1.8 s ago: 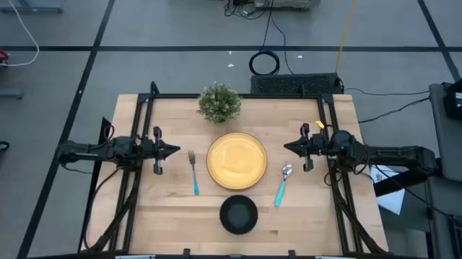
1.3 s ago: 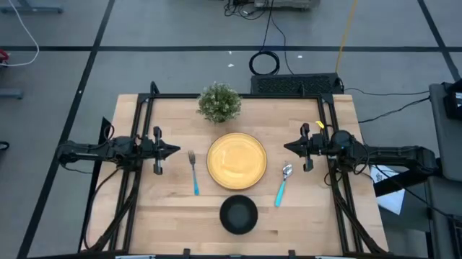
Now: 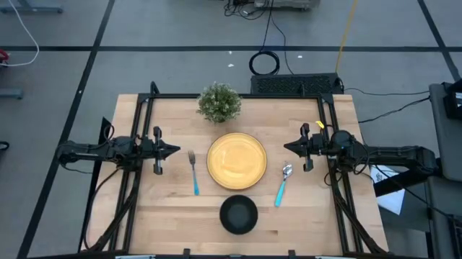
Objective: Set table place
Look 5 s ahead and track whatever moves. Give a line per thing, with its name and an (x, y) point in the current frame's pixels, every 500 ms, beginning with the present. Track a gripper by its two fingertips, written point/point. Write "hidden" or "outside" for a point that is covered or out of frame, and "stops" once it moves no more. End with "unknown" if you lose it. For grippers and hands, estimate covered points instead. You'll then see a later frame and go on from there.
robot's left gripper: (180, 148)/(180, 148) (180, 148)/(180, 148) (180, 148)/(180, 148) (180, 147)/(180, 147) (179, 146)/(179, 147) (177, 139)/(177, 139) (177, 137)/(177, 138) (176, 137)/(177, 137) (176, 136)/(176, 136) (176, 133)/(176, 134) (173, 130)/(173, 130)
robot's right gripper: (285, 145)/(285, 145) (285, 145)/(285, 145) (285, 145)/(285, 145) (285, 145)/(285, 145) (286, 143)/(286, 143) (288, 136)/(288, 136) (281, 136)/(281, 129) (272, 137)/(273, 126) (264, 153)/(263, 141) (257, 174)/(256, 162) (254, 187)/(253, 175)

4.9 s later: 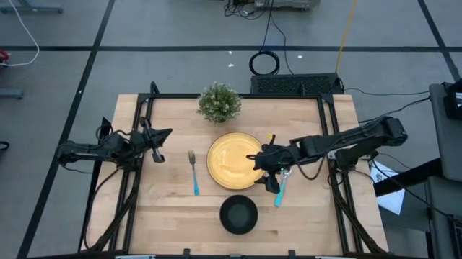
black bowl: (238, 214) (238, 214) (238, 214) (238, 214) (238, 214) (238, 214) (239, 214) (241, 214) (243, 215) (247, 210) (250, 199)
robot's right gripper: (255, 182)/(254, 170) (248, 198)/(246, 186) (244, 200)/(245, 189) (247, 203)/(248, 192) (246, 205)/(247, 194) (245, 206)/(247, 195) (246, 207)/(248, 196) (245, 205)/(246, 196) (244, 198)/(244, 197) (239, 196)/(239, 196) (248, 181)/(248, 181)

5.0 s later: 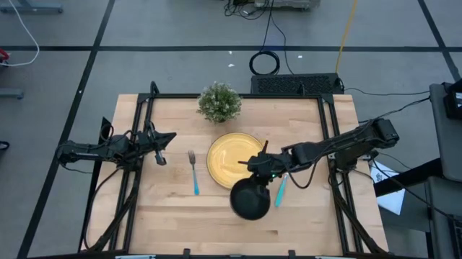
black bowl: (250, 199) (255, 187) (256, 187) (258, 176) (261, 165) (265, 158) (269, 156) (271, 154) (269, 155) (269, 154) (268, 152)
robot's right gripper: (248, 181)/(248, 181) (253, 169)/(253, 169) (254, 168)/(254, 168) (255, 160)/(255, 160) (260, 146)/(260, 145) (266, 139)/(266, 138) (270, 131)/(270, 131) (272, 137)/(272, 136) (271, 138)/(271, 138) (270, 140)/(270, 140) (270, 136)/(271, 135)

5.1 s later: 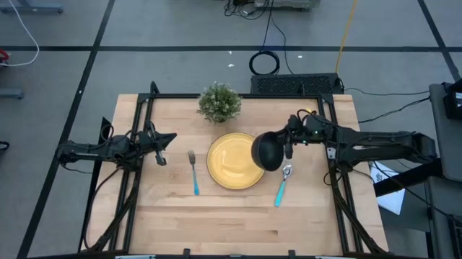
black bowl: (268, 151) (259, 153) (256, 152) (252, 153) (247, 156) (241, 157) (238, 158) stops
robot's right gripper: (269, 135)/(269, 134) (259, 136)/(259, 136) (255, 136)/(256, 136) (252, 141)/(252, 141) (245, 142)/(245, 142) (239, 144)/(239, 144) stops

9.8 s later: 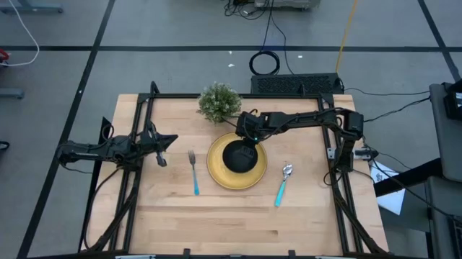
robot's right gripper: (243, 143)/(243, 143) (243, 145)/(243, 145) (243, 145)/(244, 144) (243, 146)/(243, 145) (242, 147)/(243, 144) (241, 147)/(243, 142) (244, 136)/(244, 132) (250, 143)/(250, 143) (264, 148)/(264, 148) (270, 150)/(270, 150) (281, 143)/(281, 143)

